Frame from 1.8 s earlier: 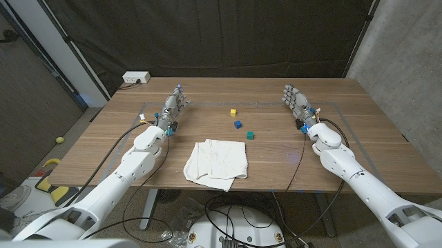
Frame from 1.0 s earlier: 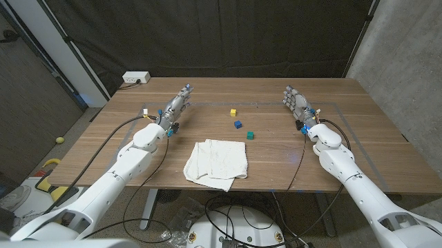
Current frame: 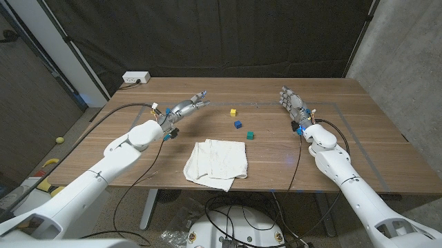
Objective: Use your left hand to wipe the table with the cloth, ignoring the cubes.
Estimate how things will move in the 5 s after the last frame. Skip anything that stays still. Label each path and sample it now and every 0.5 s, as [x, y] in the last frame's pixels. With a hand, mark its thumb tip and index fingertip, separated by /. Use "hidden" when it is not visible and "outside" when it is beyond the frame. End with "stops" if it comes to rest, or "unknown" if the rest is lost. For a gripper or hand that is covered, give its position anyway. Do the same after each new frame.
white cloth: [216, 163] [216, 163] [216, 163] [216, 163] [216, 163] [216, 163] [216, 164] [216, 165] [217, 164] [215, 159] [212, 147]
left hand: [209, 102]/[205, 92] [216, 112]/[213, 98] [224, 127]/[224, 107] [224, 141]/[231, 117] [223, 153]/[237, 127] [220, 160]/[241, 136] [217, 166]/[241, 144] [217, 171]/[239, 149] [219, 167]/[236, 150] [219, 157]/[229, 148] [214, 143]/[222, 136]

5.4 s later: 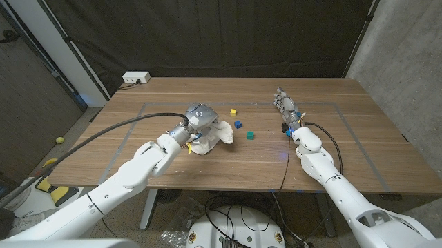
white cloth: [210, 136] [196, 123] [186, 115] [182, 110] [185, 110] [188, 111] [188, 112] [180, 116] [176, 120] [166, 124] [145, 130]
left hand: [209, 131]/[216, 124] [194, 118]/[200, 113] [181, 110]/[185, 105] [177, 107]/[181, 101] [180, 107]/[183, 101] [184, 107]/[186, 100] [186, 108]/[186, 101] [182, 112]/[180, 106] [182, 116]/[179, 111] [173, 118]/[168, 112] [154, 121]/[146, 115]

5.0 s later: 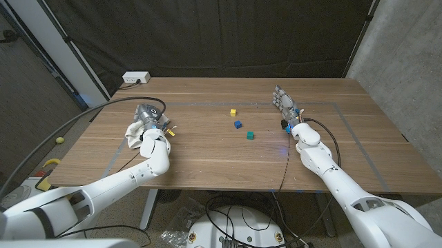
white cloth: [145, 130] [155, 125] [183, 120] [194, 120] [180, 121] [165, 122] [163, 122] [171, 119] [175, 117] stops
left hand: [154, 121]/[146, 115] [164, 118]/[160, 112] [187, 117]/[187, 111] [193, 117]/[195, 111] [182, 117]/[181, 111] [171, 116]/[166, 110] [169, 116]/[160, 107] [175, 113]/[159, 99] [183, 103]/[168, 93] [187, 96]/[178, 90] [186, 87]/[184, 85]

